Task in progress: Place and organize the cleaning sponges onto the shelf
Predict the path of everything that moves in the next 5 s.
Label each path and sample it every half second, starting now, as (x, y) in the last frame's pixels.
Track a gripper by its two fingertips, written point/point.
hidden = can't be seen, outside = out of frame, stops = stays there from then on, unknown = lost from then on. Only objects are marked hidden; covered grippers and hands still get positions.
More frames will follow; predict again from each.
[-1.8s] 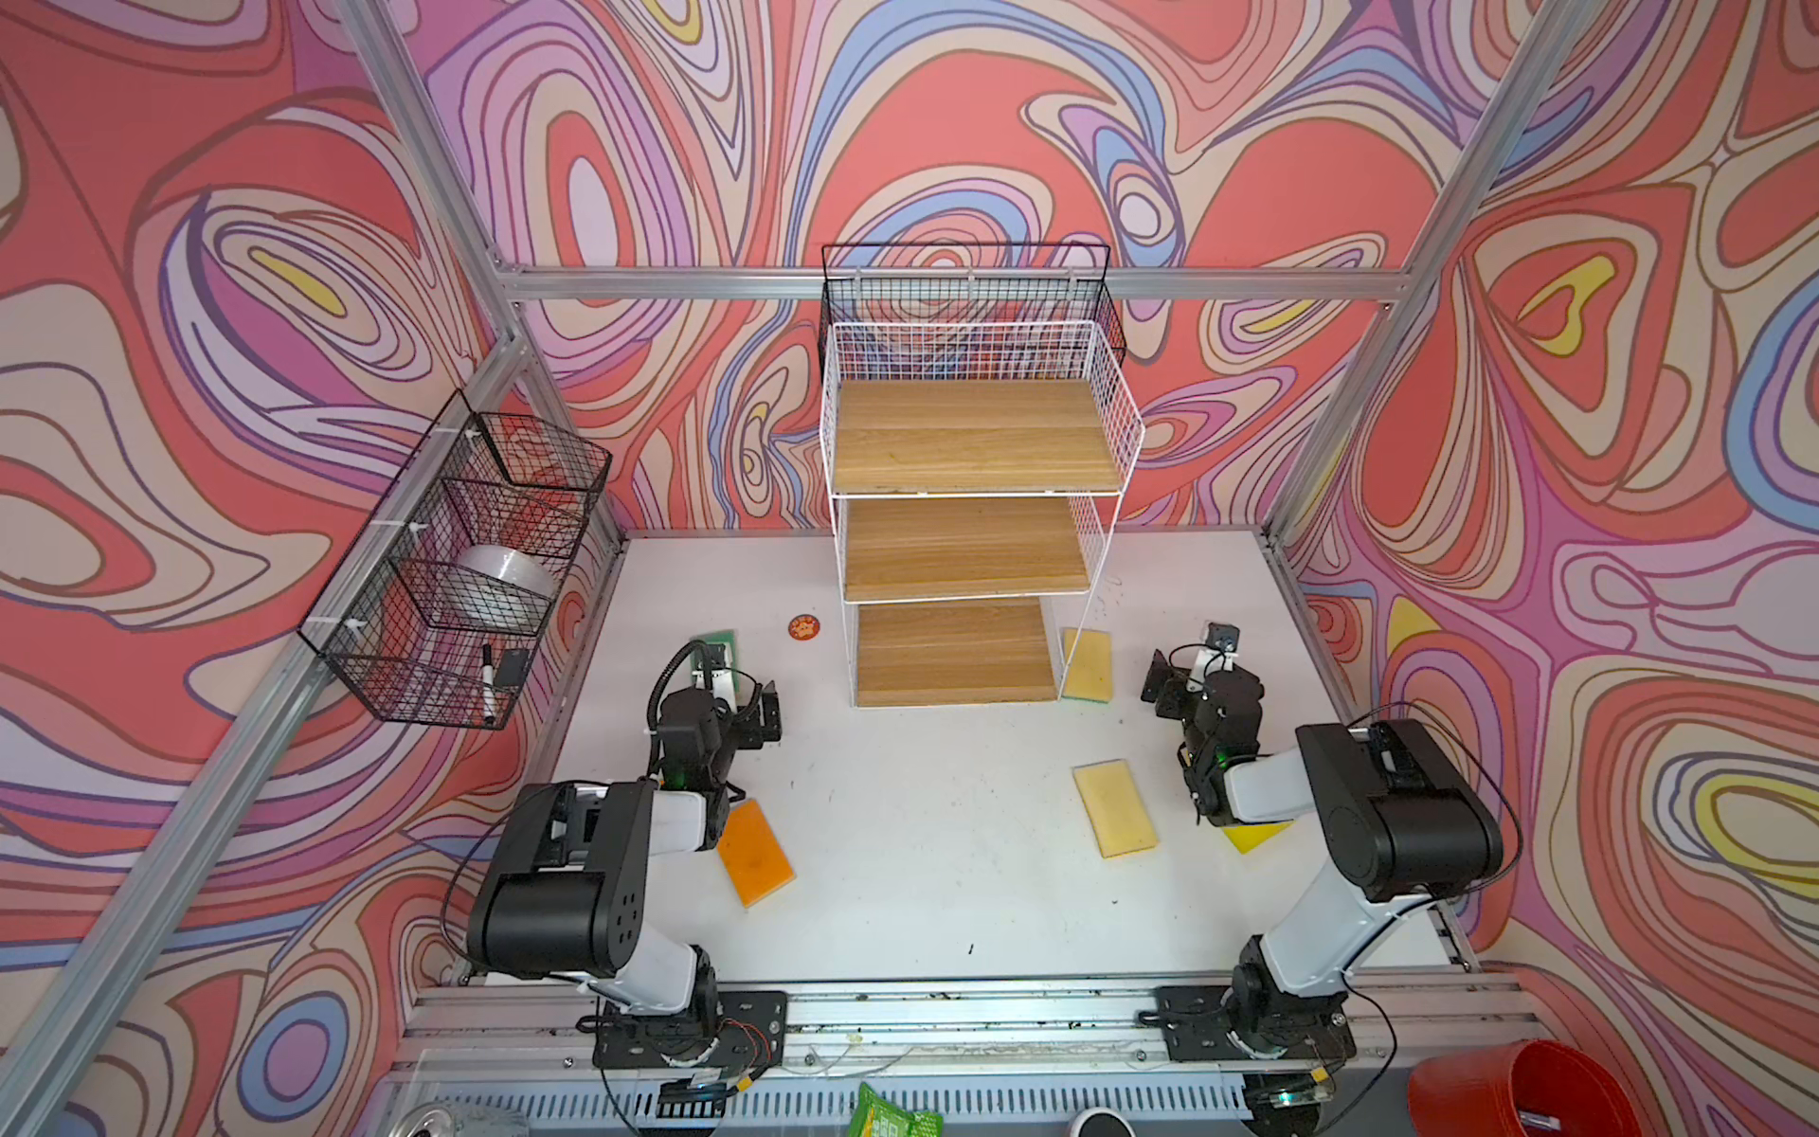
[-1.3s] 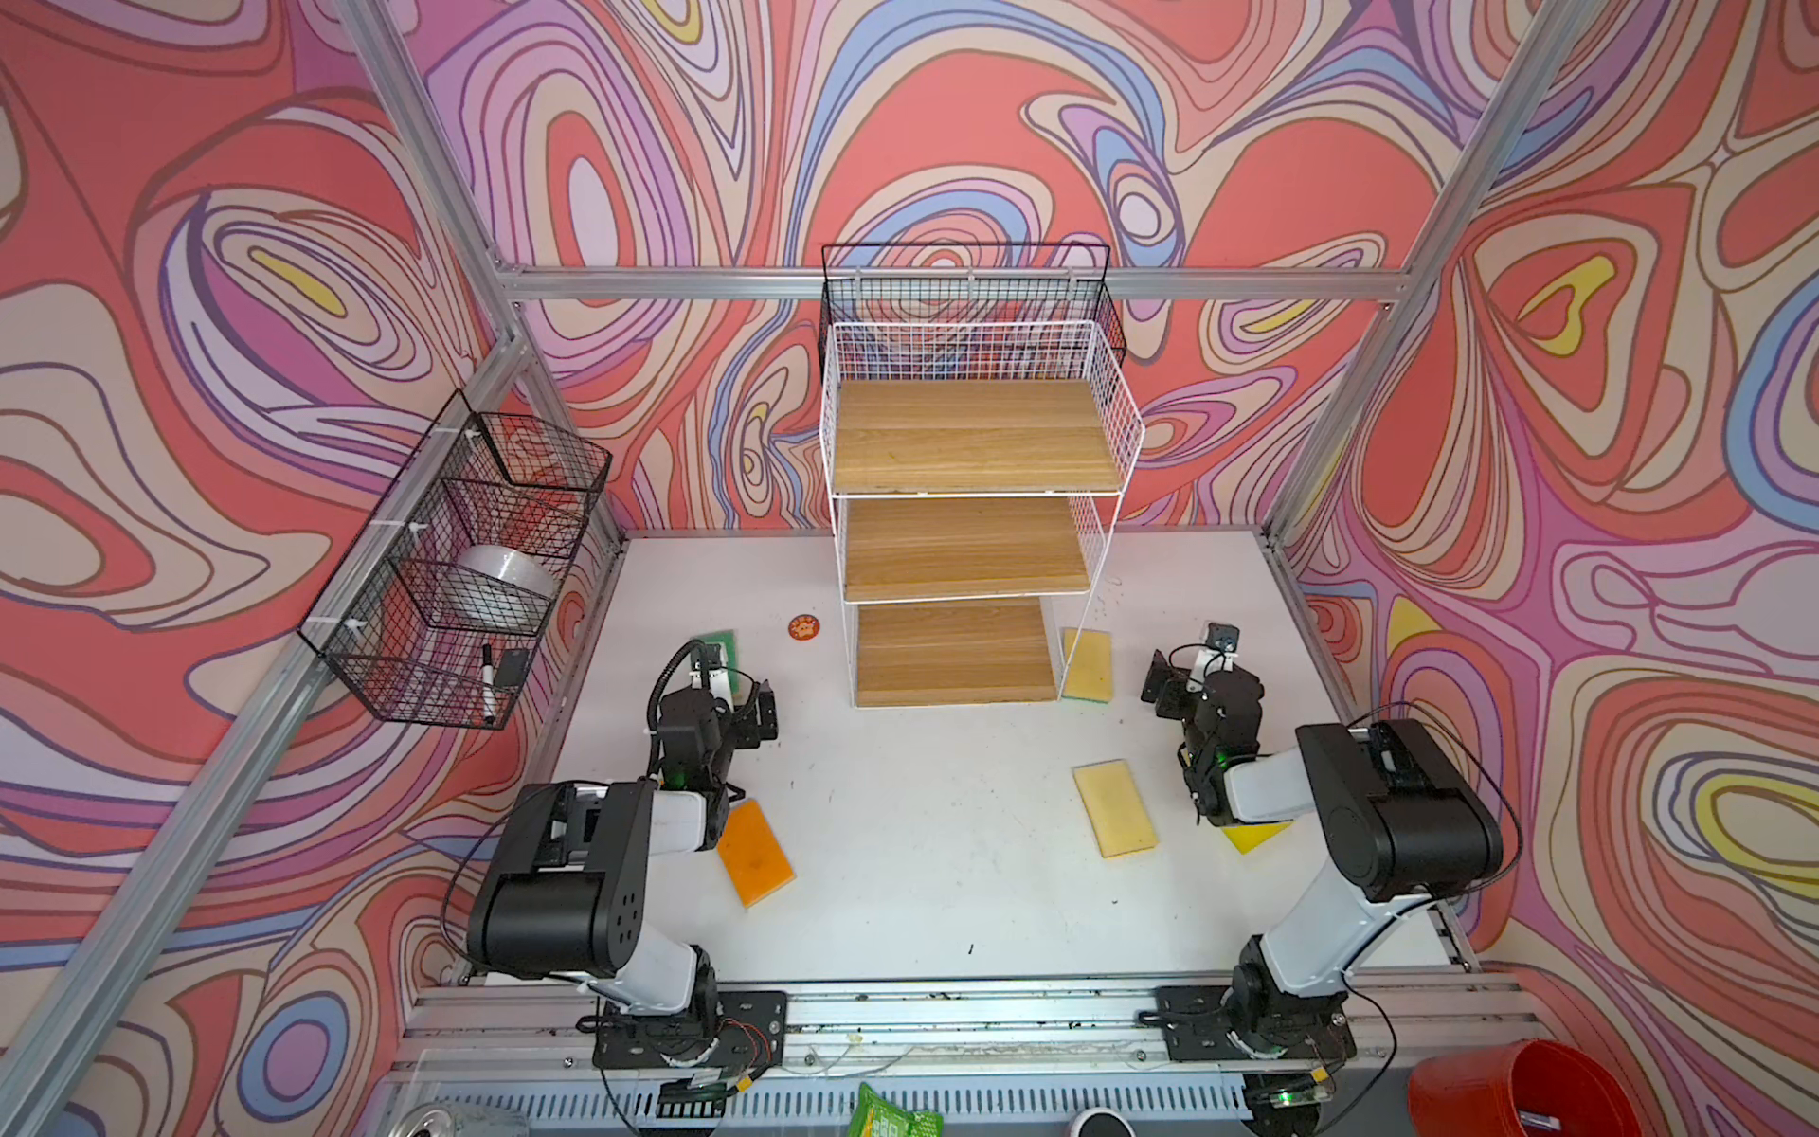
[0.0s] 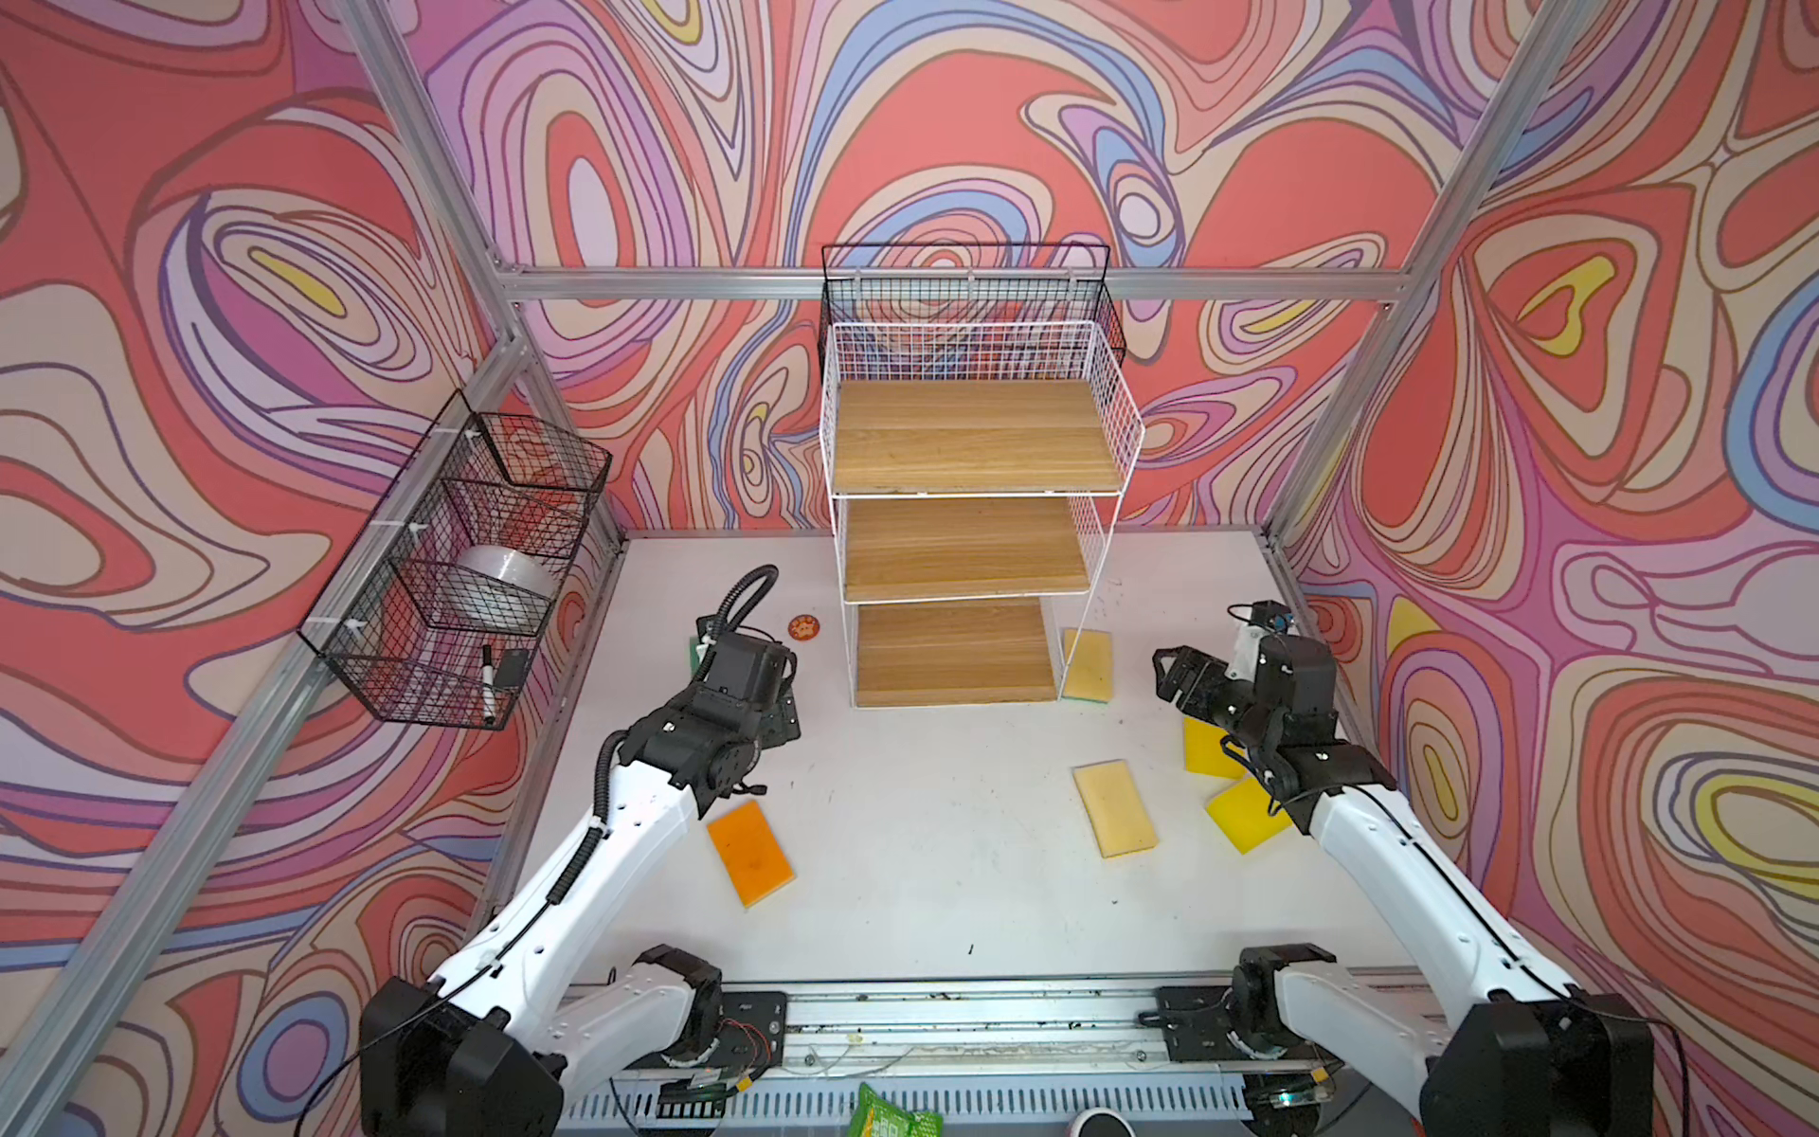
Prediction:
orange sponge: (753, 853) (753, 853) (759, 848) (767, 840) (796, 826) (869, 773) (920, 721) (930, 718) stops
robot's left gripper: (702, 715)/(774, 699) (686, 820)/(762, 790) (689, 850)/(761, 816) (718, 854)/(781, 819) (775, 820)/(788, 813) (880, 748)/(894, 743) (911, 695)/(922, 690) (926, 694)/(930, 691) (938, 691)/(941, 688) stops
robot's right gripper: (1157, 654)/(1210, 676) (1109, 705)/(1161, 727) (1100, 706)/(1149, 728) (1100, 706)/(1149, 727) (1101, 708)/(1148, 729) (1083, 726)/(1116, 744) (1043, 745)/(1059, 761) (996, 750)/(1011, 761) (980, 746)/(988, 752) (975, 738)/(979, 742) (968, 747)/(971, 749)

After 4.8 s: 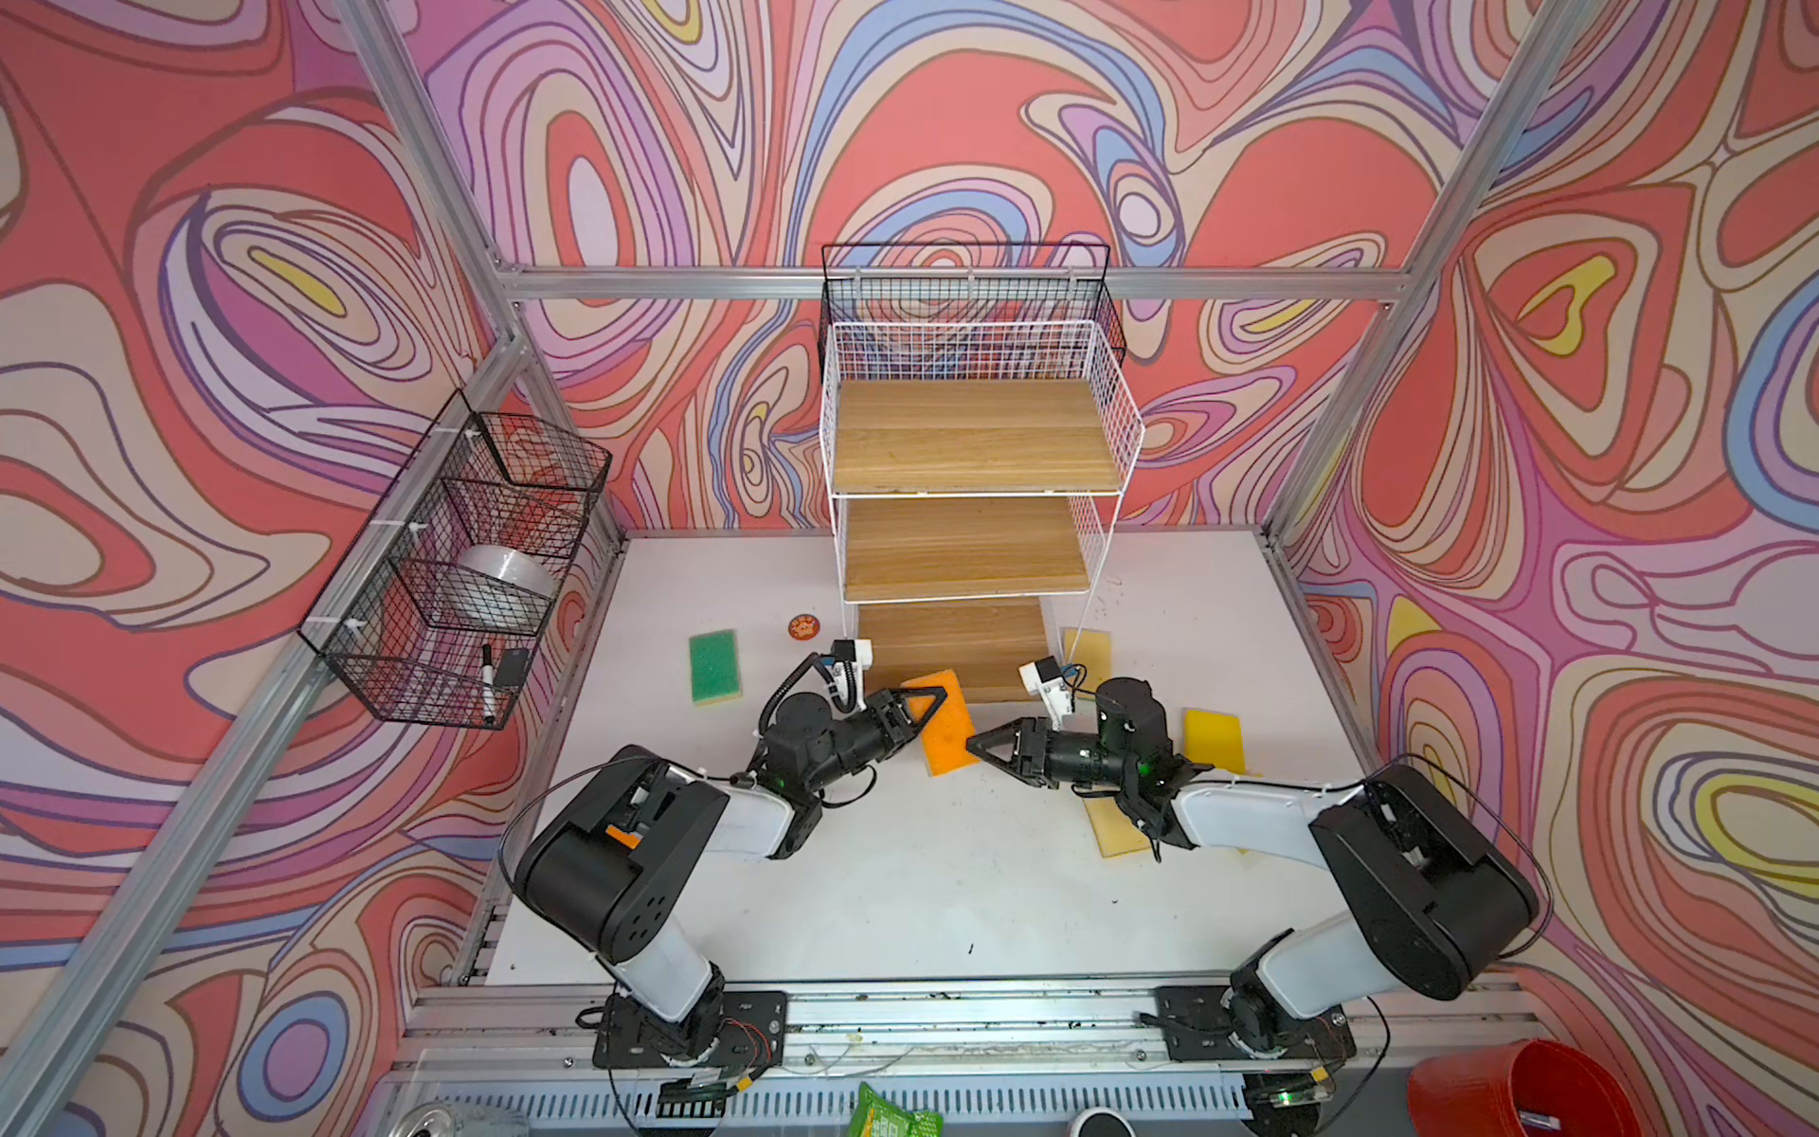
orange sponge: (941, 722) (942, 722) (952, 722) (952, 713) (927, 671) (907, 657) (892, 648) (878, 659) stops
robot's left gripper: (943, 698)/(946, 695) (943, 699)/(950, 692) (883, 708)/(922, 697) (789, 771)/(847, 750) (767, 789)/(827, 766) (765, 794)/(827, 772) (763, 794)/(826, 773) (761, 798)/(825, 776) (758, 795)/(822, 773) (746, 799)/(810, 774) (741, 786)/(799, 759)
robot's right gripper: (967, 744)/(973, 749) (970, 747)/(970, 747) (982, 751)/(982, 751) (969, 743)/(969, 743) (943, 701)/(943, 701) (922, 684)/(922, 684) (906, 673)/(906, 673) (894, 683)/(894, 683) (893, 685)/(893, 685) (886, 680)/(903, 694) (903, 695)/(924, 711)

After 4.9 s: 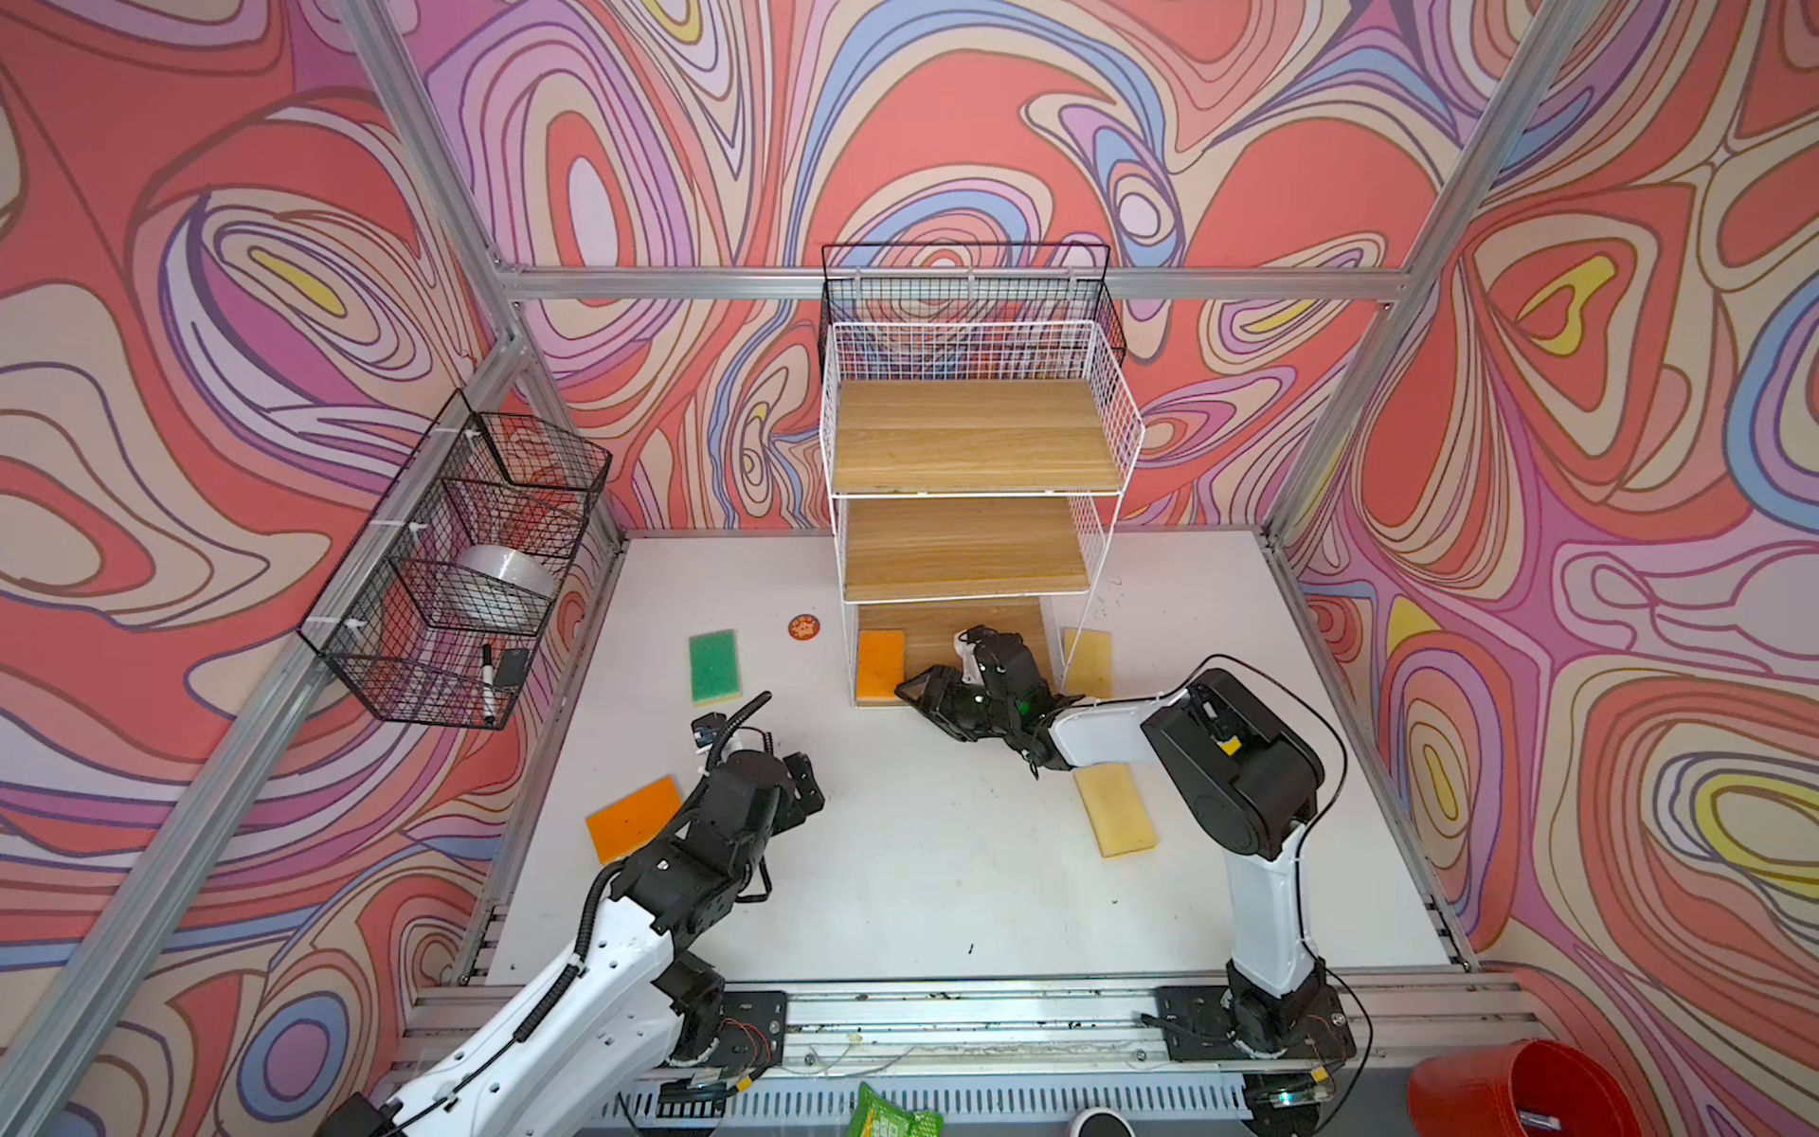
orange sponge: (637, 819) (637, 819) (637, 819) (637, 819) (640, 821) (645, 819) (719, 787) hidden hidden hidden (946, 824)
robot's left gripper: (743, 787)/(806, 760) (700, 786)/(759, 750) (656, 790)/(718, 753) (645, 803)/(699, 778) (661, 795)/(690, 781) (675, 788)/(677, 787) (751, 756)/(752, 756) (875, 790)/(876, 791) (965, 829)/(965, 830) (969, 828)/(992, 866) (923, 791)/(973, 854)
robot's right gripper: (897, 690)/(917, 706) (932, 723)/(954, 737) (966, 748)/(995, 753) (974, 753)/(1004, 758) (976, 752)/(1006, 759) (979, 749)/(1009, 757) (1003, 739)/(1029, 754) (1049, 720)/(1076, 736) (1077, 728)/(1105, 752) (1078, 734)/(1110, 756) (1043, 747)/(1078, 761)

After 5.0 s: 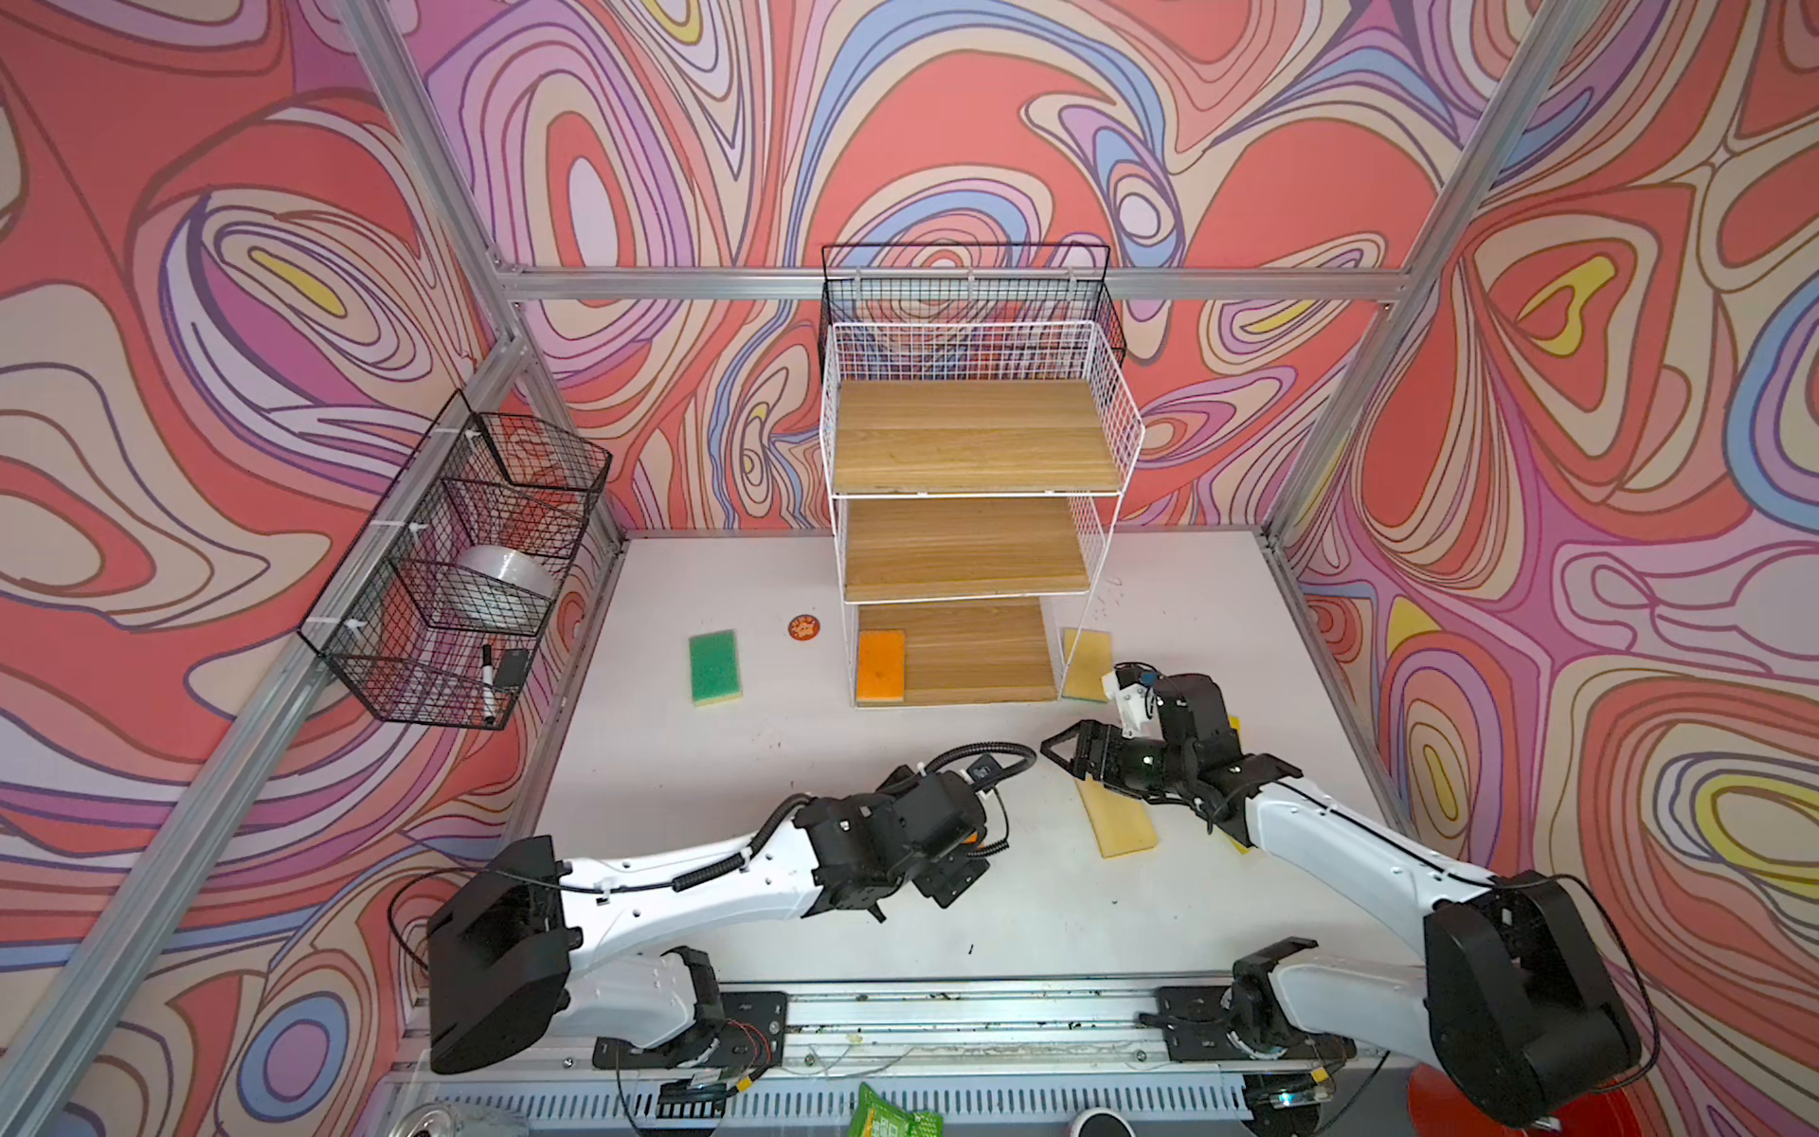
orange sponge: (946, 824) (946, 824) (946, 824) (946, 824) (946, 824) (947, 824) (949, 824) (941, 799) (935, 746) (939, 700) (937, 678)
robot's left gripper: (923, 791)/(973, 854) (836, 784)/(907, 807) (821, 792)/(892, 803) (810, 793)/(881, 797) (807, 791)/(878, 792) (805, 789)/(875, 788) (795, 790)/(866, 787) (773, 807)/(845, 799) stops
robot's right gripper: (1043, 747)/(1078, 761) (1002, 778)/(1038, 785) (978, 797)/(1015, 803) (968, 808)/(994, 811) (968, 827)/(988, 828) (973, 846)/(987, 847) (978, 846)/(978, 846) (978, 831)/(978, 831) (970, 762)/(970, 762) (964, 728)/(964, 728) (957, 705)/(957, 705)

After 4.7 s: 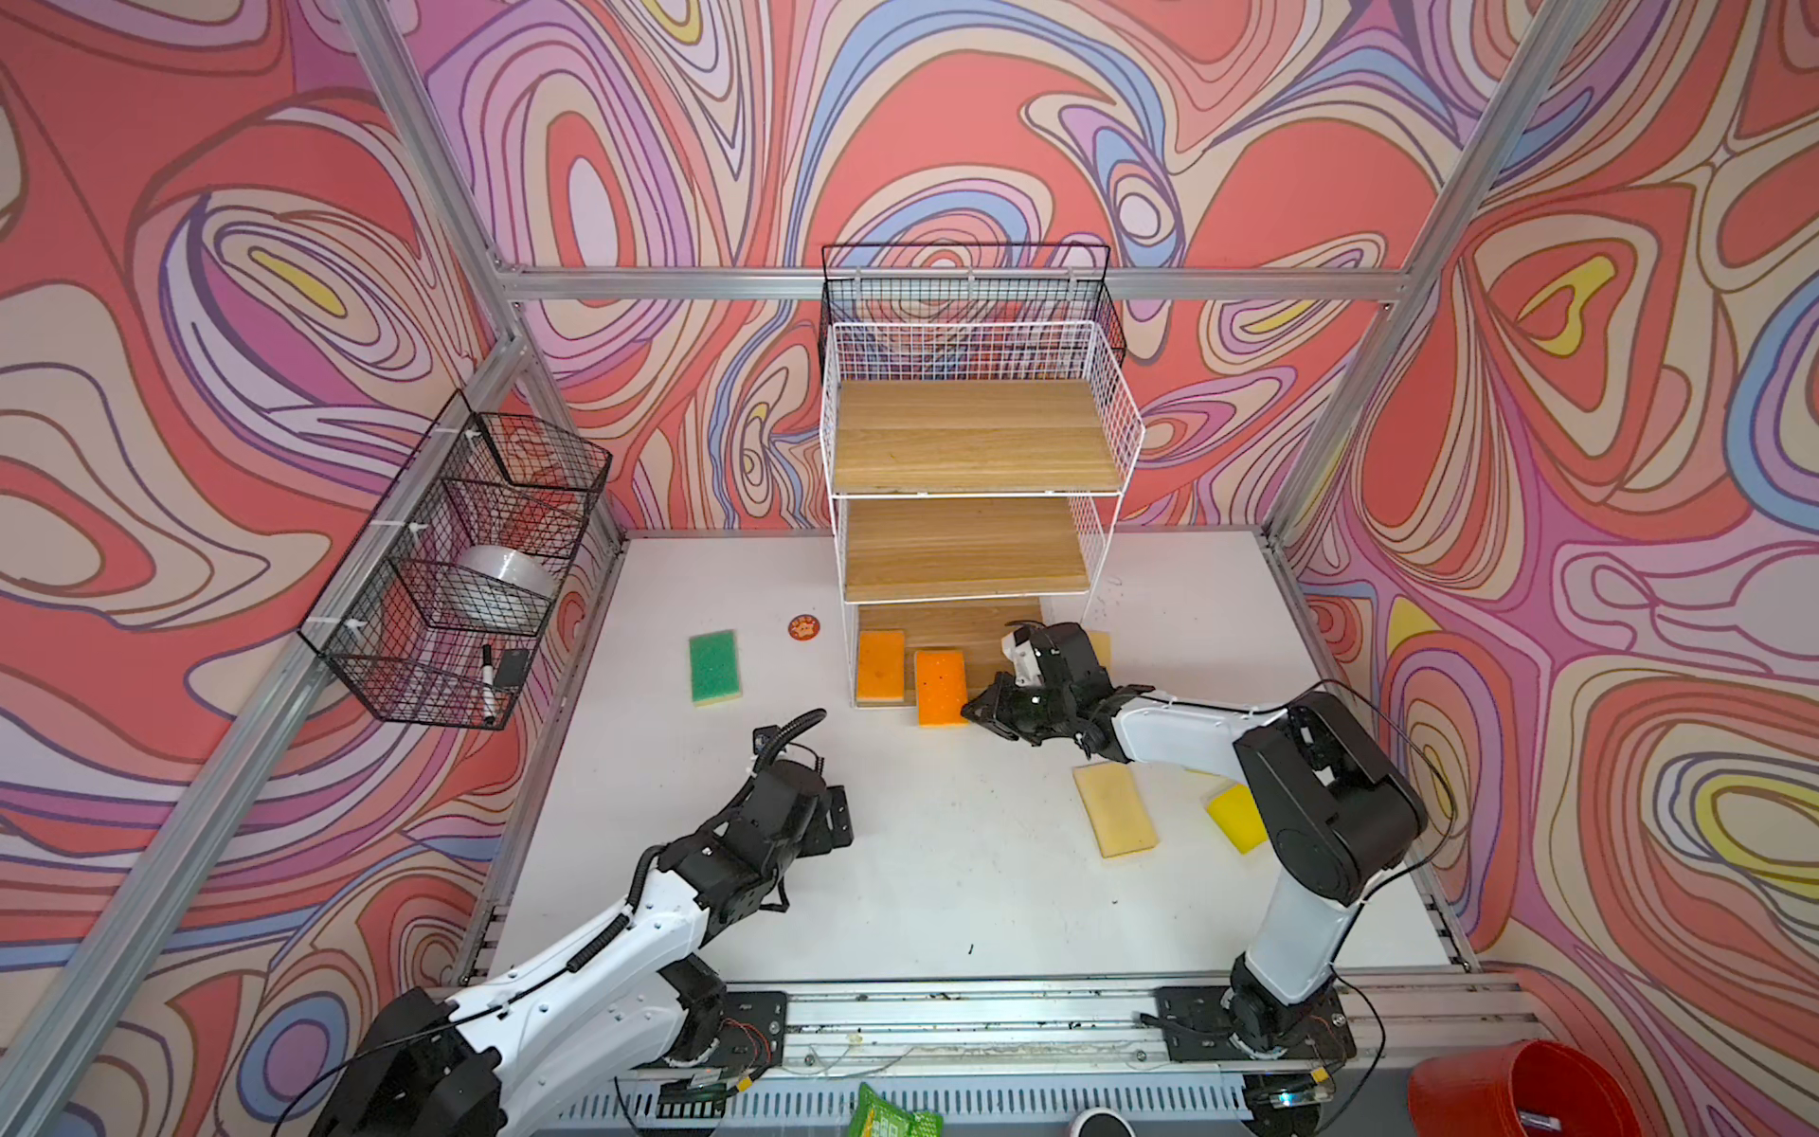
robot's left gripper: (774, 808)/(842, 797) (774, 807)/(843, 796) (775, 807)/(844, 797) (776, 808)/(844, 798) (776, 808)/(844, 799) (776, 808)/(844, 799) (775, 808)/(844, 799) (776, 808)/(842, 799) (814, 803)/(882, 807) (889, 794)/(957, 808) (901, 794)/(968, 809)
robot's right gripper: (962, 711)/(962, 711) (957, 693)/(957, 693) (956, 690)/(956, 690) (954, 687)/(954, 687) (950, 684)/(950, 684) (944, 679)/(951, 684) (941, 675)/(960, 688) (955, 686)/(979, 701) (992, 703)/(1022, 717) (1115, 745)/(1149, 770) (1109, 777)/(1141, 804)

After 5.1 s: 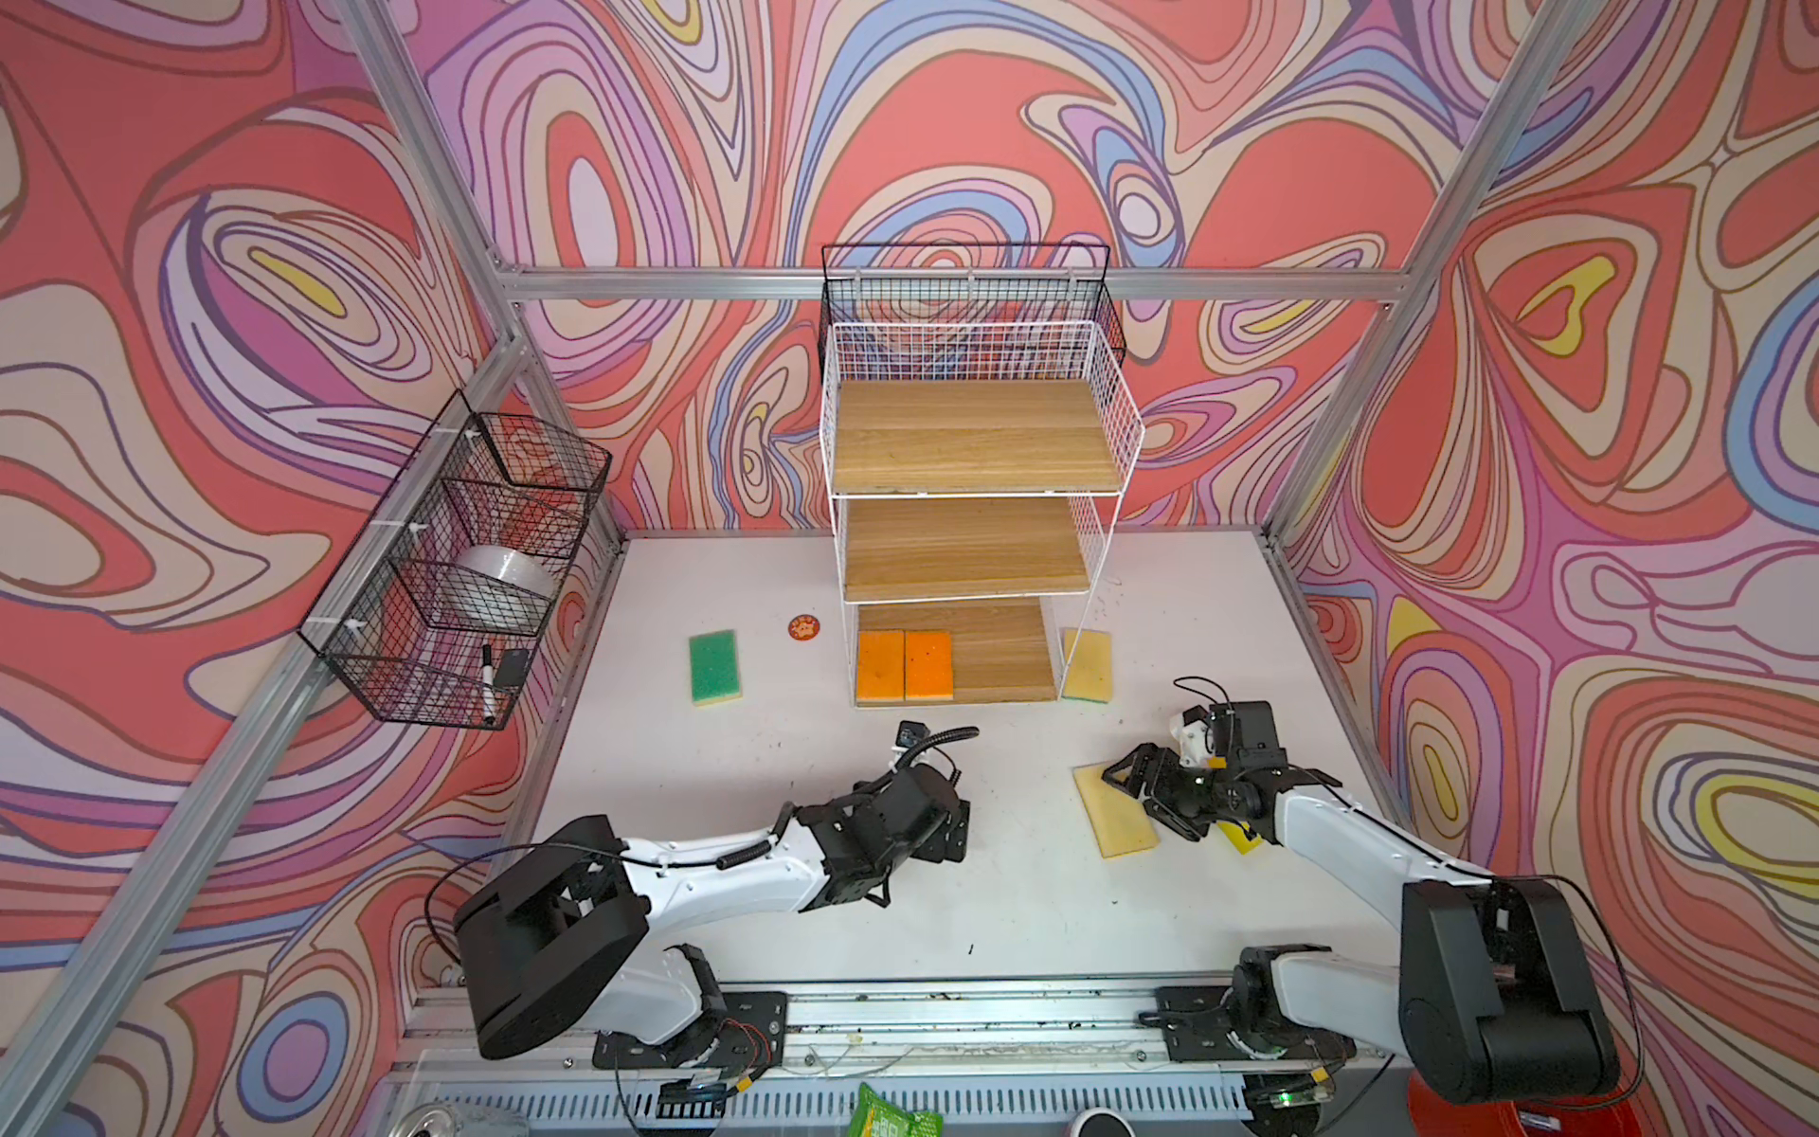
tan and orange sponge: (1114, 807) (1094, 810) (1091, 810) (1091, 810) (1060, 800) (1019, 782) (993, 762) (992, 753) (984, 757) (975, 762) (935, 756)
robot's left gripper: (898, 796)/(965, 810) (868, 811)/(935, 822) (843, 820)/(911, 828) (836, 822)/(904, 828) (838, 814)/(903, 816) (878, 811)/(929, 826) (924, 773)/(973, 797) (958, 772)/(993, 785) (983, 768)/(985, 769) (940, 776)/(941, 776) (927, 784)/(929, 785)
robot's right gripper: (1103, 776)/(1139, 805) (1054, 782)/(1112, 794) (1048, 777)/(1111, 778) (1047, 786)/(1107, 783) (1040, 779)/(1083, 778) (979, 739)/(1009, 744) (962, 718)/(988, 725) (961, 714)/(988, 722) (961, 717)/(994, 727) (991, 697)/(1027, 712) (1039, 699)/(1072, 722)

